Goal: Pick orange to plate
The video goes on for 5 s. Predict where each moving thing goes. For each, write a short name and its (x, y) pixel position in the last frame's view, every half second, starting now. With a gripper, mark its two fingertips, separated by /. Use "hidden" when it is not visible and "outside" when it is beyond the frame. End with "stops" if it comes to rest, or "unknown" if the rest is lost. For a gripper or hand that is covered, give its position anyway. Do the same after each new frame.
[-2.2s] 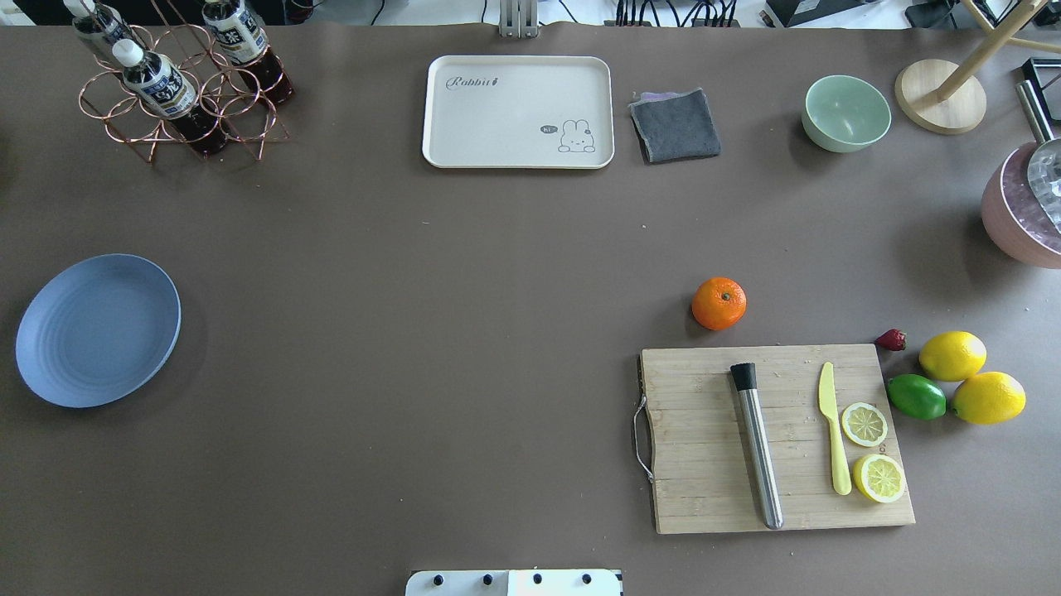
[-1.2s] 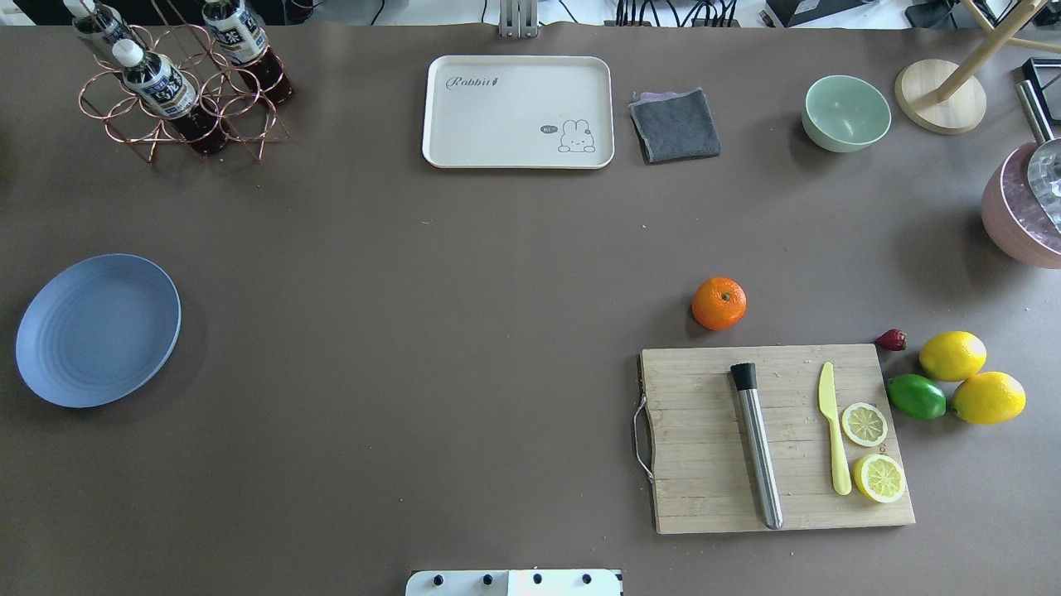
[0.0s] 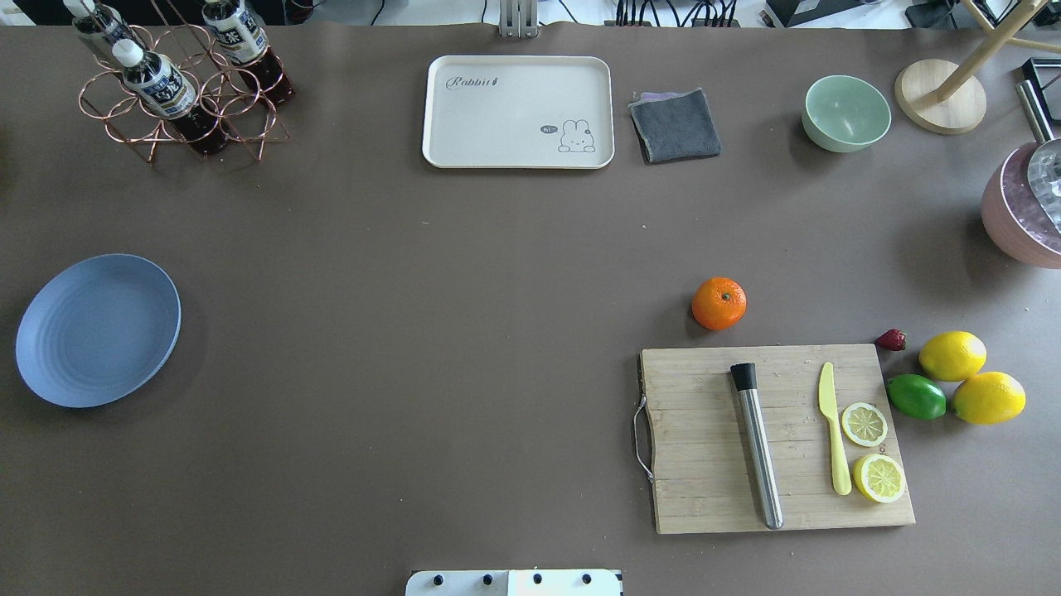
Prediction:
blue plate: (98, 329) (98, 329) (98, 329) (98, 329) (98, 329) (112, 320) (136, 303) (208, 289) (308, 303) (413, 338) (490, 361)
robot's left gripper: outside outside outside outside/(32, 320) (7, 325)/(54, 323) (29, 324)/(54, 322) (58, 319)/(60, 318) (126, 294)/(128, 294) (229, 326)/(230, 325) (338, 359)/(340, 358) (419, 387)/(421, 386)
robot's right gripper: outside outside outside outside outside outside outside (1046, 229)/outside (897, 217)/(954, 206) (741, 250)/(807, 242) (689, 280)/(755, 271)

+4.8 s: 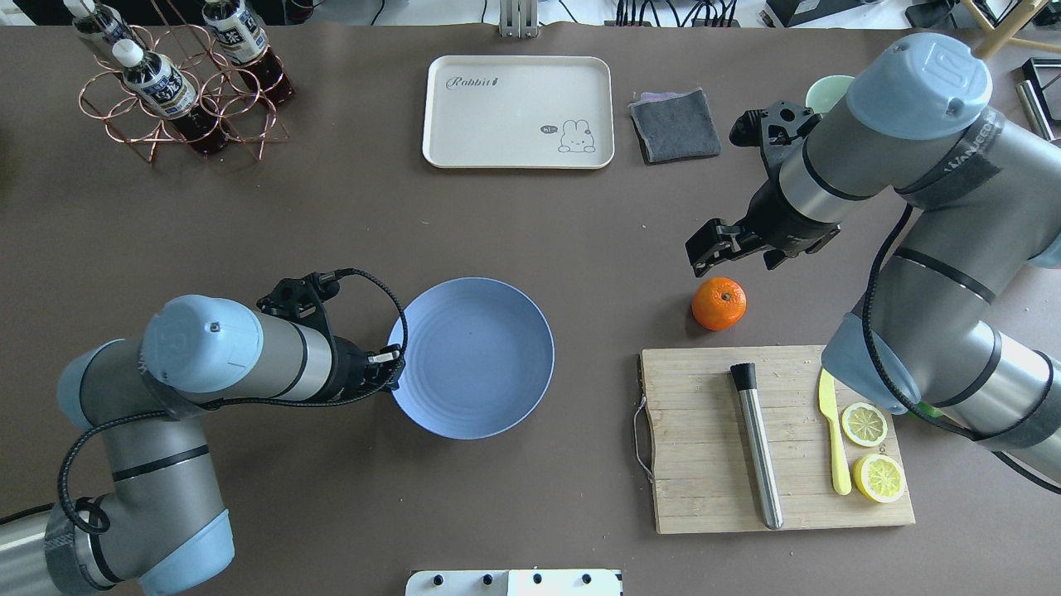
blue plate: (471, 358) (515, 367) stops
orange: (718, 303) (718, 303) (718, 303) (718, 303) (718, 303) (717, 303) (693, 305) (631, 332) (567, 362) (516, 386) (516, 386)
robot's left gripper: (394, 383)/(395, 382) (441, 394)/(444, 393) (438, 398)/(455, 390) (423, 401)/(471, 379) (423, 399)/(471, 376) (423, 398)/(471, 375) (420, 390)/(468, 366) (359, 353)/(409, 334) (317, 328)/(369, 310) (317, 325)/(370, 307) (308, 318)/(361, 301)
robot's right gripper: (700, 270)/(766, 262) (685, 288)/(749, 278) (688, 281)/(749, 269) (694, 283)/(751, 271) (687, 293)/(745, 283) (692, 307)/(745, 297) (670, 307)/(715, 300) (550, 342)/(600, 341) (495, 383)/(544, 383) (491, 386)/(540, 386) (503, 349)/(567, 351)

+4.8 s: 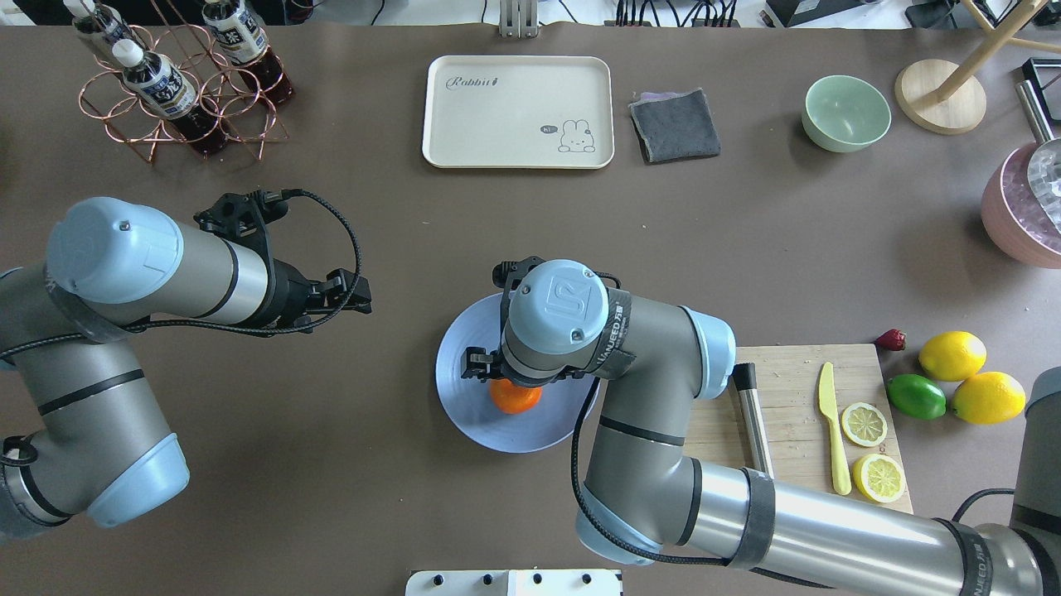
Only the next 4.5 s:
robot's left gripper: (316, 323)/(369, 306) (249, 297)/(305, 288) (56, 288)/(113, 289) outside outside outside outside outside stops
robot's right gripper: (487, 374)/(550, 374) (599, 288)/(663, 287) (845, 225)/(904, 210) outside outside outside stops

